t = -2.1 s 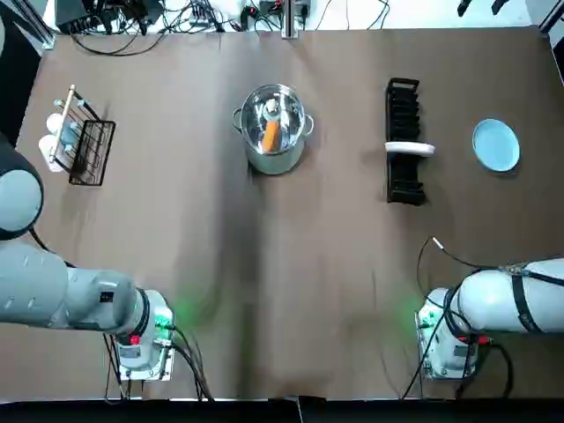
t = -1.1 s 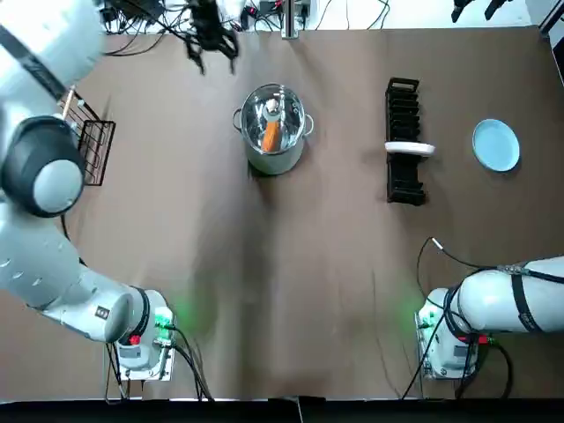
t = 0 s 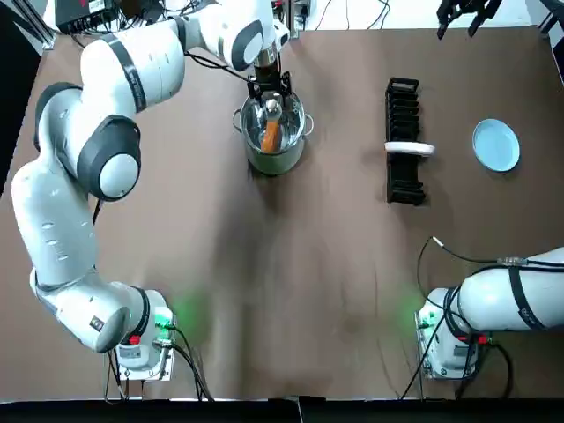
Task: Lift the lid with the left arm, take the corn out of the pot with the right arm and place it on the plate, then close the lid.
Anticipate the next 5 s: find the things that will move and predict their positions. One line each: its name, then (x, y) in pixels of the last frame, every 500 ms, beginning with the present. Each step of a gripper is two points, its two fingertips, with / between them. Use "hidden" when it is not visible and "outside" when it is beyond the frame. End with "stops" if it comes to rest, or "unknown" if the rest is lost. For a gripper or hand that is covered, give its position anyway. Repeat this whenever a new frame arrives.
glass pot lid: (272, 118) (272, 118) (272, 118) (253, 98) (233, 78) (202, 69) (187, 66) (185, 66) (184, 67) stops
left gripper: (258, 105)/(285, 102) (264, 110)/(284, 108) (266, 110)/(279, 108) (245, 88)/(260, 86) (224, 66)/(240, 63) (192, 55)/(207, 52) (176, 52)/(192, 50) (174, 52)/(190, 51) (173, 53)/(189, 52) stops
right gripper: (440, 39)/(471, 36) (421, 45)/(452, 41) (412, 48)/(442, 46) (394, 52)/(424, 54) (376, 56)/(406, 62) (326, 57)/(354, 70) (282, 74)/(306, 89) (263, 102)/(285, 114) (260, 123)/(282, 132) (261, 125)/(281, 133) (262, 128)/(280, 134)

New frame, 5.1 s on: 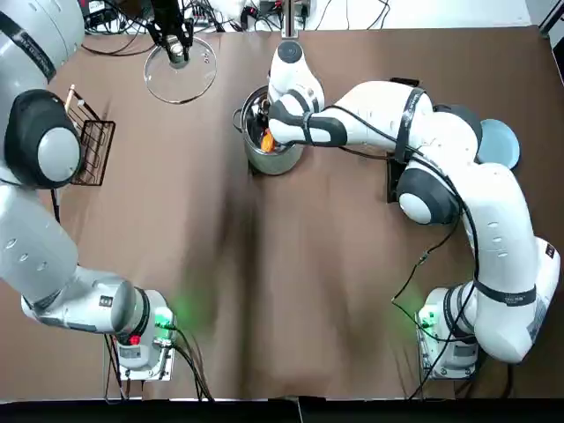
glass pot lid: (180, 71) (179, 72) (179, 72) (184, 73) (236, 93) (266, 110) (269, 115) (271, 117) stops
orange corn cob: (270, 135) (272, 135) (292, 112) (359, 48) (412, 38) (462, 52) (495, 77) (518, 107) (503, 129) (497, 140) (496, 142)
left gripper: (170, 56)/(186, 55) (168, 58)/(184, 56) (169, 58)/(185, 56) (174, 59)/(190, 58) (226, 79)/(242, 78) (256, 97)/(272, 95) (259, 102)/(275, 100) (262, 105)/(277, 103) (264, 107)/(280, 105) stops
right gripper: (263, 129)/(279, 135) (265, 129)/(279, 134) (285, 101)/(300, 105) (353, 39)/(369, 41) (406, 30)/(421, 31) (457, 49)/(472, 47) (492, 76)/(506, 72) (515, 109)/(526, 102) (500, 131)/(511, 124) (494, 140)/(506, 135) (494, 125)/(515, 125)

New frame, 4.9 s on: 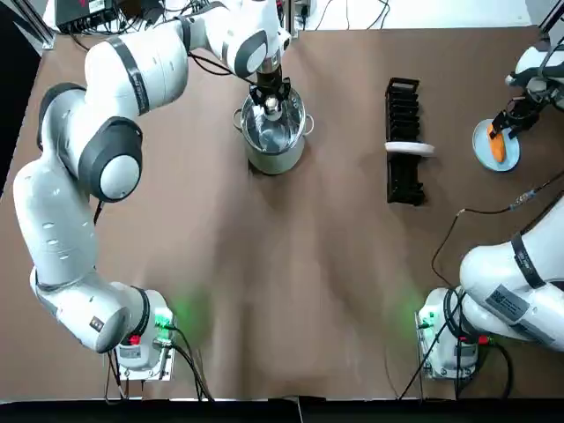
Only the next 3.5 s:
left gripper: (264, 108)/(280, 107) (264, 108)/(280, 107) (264, 108)/(280, 107) (260, 108)/(284, 105) (241, 85)/(270, 83) (174, 49)/(207, 49) (125, 33)/(160, 34) (112, 33)/(148, 34)
right gripper: (491, 138)/(511, 137) (500, 90)/(523, 91) (471, 59)/(498, 58) (463, 38)/(495, 36) (467, 27)/(500, 24) (474, 25)/(508, 22) (477, 23)/(511, 21) (477, 20)/(512, 18)

